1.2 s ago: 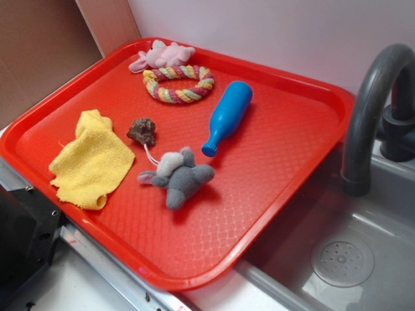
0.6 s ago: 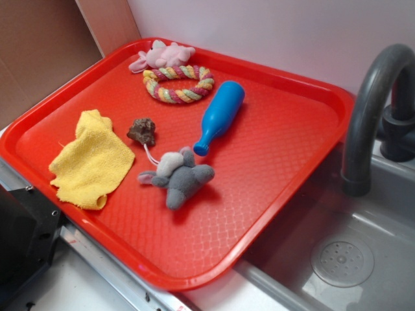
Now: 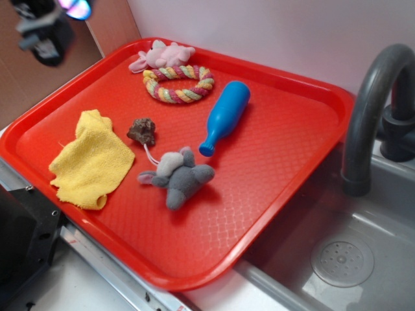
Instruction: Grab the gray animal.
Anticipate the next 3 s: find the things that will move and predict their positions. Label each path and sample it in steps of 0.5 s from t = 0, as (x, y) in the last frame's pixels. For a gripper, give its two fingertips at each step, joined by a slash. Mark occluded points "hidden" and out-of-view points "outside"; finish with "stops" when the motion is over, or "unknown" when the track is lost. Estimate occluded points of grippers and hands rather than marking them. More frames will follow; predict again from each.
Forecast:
gray plush animal: (178, 178) (178, 178) (178, 178) (179, 183) (174, 183) (151, 151) (117, 83)
blue plastic bottle: (227, 115) (222, 115) (224, 115) (240, 124) (253, 135) (258, 136) (272, 121)
black robot gripper: (53, 61)/(83, 17) (100, 120)/(153, 77) (140, 165)/(186, 124) (160, 196)/(198, 161) (161, 203)/(193, 179) (147, 168)/(171, 148) (121, 96)/(143, 73)

